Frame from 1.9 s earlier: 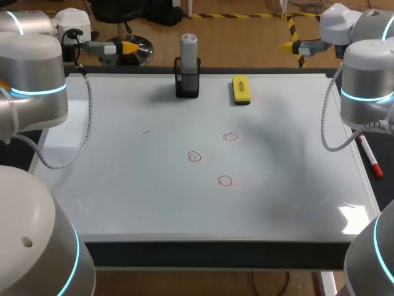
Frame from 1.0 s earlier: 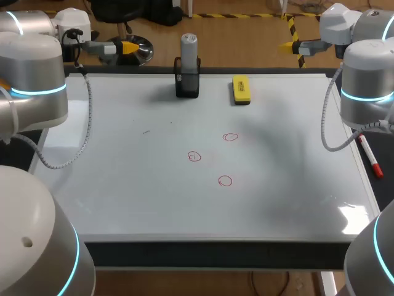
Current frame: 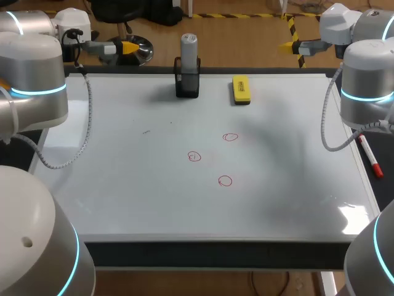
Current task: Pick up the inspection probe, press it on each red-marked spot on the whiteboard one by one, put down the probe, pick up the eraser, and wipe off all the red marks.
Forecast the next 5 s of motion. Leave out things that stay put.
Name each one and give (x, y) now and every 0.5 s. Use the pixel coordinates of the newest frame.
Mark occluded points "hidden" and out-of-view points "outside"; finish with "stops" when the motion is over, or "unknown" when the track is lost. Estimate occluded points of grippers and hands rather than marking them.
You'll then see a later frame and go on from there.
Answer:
robot's left gripper: (116, 39) (128, 38) (145, 37) (165, 39) (182, 46) (193, 50) (197, 56) (197, 55) (198, 58) (198, 57) (199, 52)

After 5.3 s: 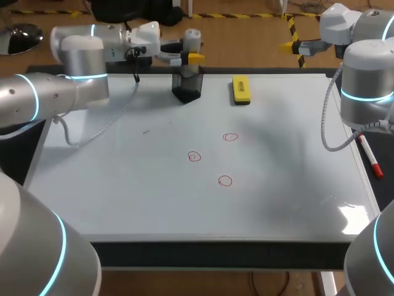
grey cylindrical inspection probe: (190, 58) (186, 47) (181, 32) (172, 23) (153, 32) (140, 46) (129, 60) (121, 72) stops
robot's left gripper: (199, 49) (195, 38) (188, 18) (181, 9) (160, 17) (142, 34) (130, 47) (126, 57) stops
robot's right gripper: (298, 33) (298, 33) (298, 33) (298, 33) (298, 33) (298, 33) (299, 33) (299, 33) (298, 33) (290, 32) (271, 30)

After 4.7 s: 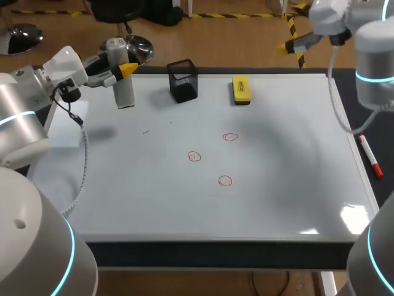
robot's right gripper: (283, 31) (263, 31) (251, 38) (243, 51) (240, 62) (244, 68) (242, 73) (245, 81) (243, 84) (240, 88) (241, 89)

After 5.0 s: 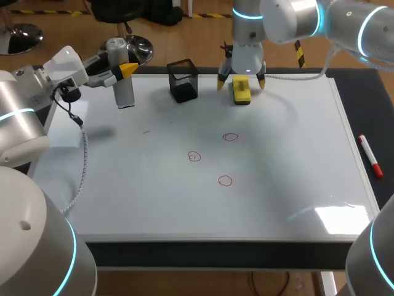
grey cylindrical inspection probe: (121, 74) (121, 74) (121, 74) (121, 74) (121, 74) (121, 74) (121, 74) (121, 74) (121, 74) (124, 75) (147, 81)
yellow whiteboard eraser: (241, 90) (242, 90) (247, 82) (261, 73) (283, 68) (306, 70) (320, 74) stops
robot's left gripper: (126, 58) (126, 58) (126, 58) (126, 58) (126, 58) (126, 58) (126, 58) (126, 58) (126, 58) (128, 56) (154, 66)
robot's right gripper: (241, 89) (241, 88) (244, 81) (261, 70) (285, 68) (311, 70) (324, 74) stops

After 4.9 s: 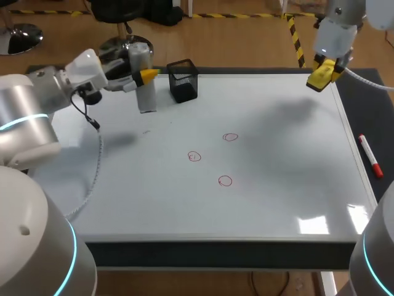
grey cylindrical inspection probe: (143, 78) (169, 96) (181, 109) (193, 123) (193, 125) (192, 127) (190, 127) (190, 128) (190, 128) (177, 107) (142, 82)
robot's left gripper: (150, 63) (176, 81) (193, 97) (202, 109) (202, 112) (200, 115) (198, 117) (198, 118) (199, 118) (190, 96) (149, 68)

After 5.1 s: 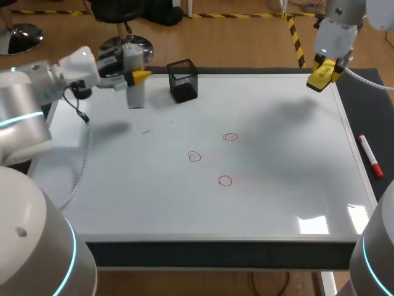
grey cylindrical inspection probe: (134, 76) (113, 69) (104, 65) stops
yellow whiteboard eraser: (322, 76) (322, 76) (322, 76) (320, 75) (307, 78) (276, 89) (244, 109) (215, 129) (196, 143) (182, 155) (181, 160)
robot's left gripper: (141, 64) (112, 51) (107, 51) stops
robot's right gripper: (326, 75) (326, 75) (326, 75) (326, 75) (312, 77) (274, 85) (239, 106) (214, 126) (195, 139) (182, 149) (181, 155)

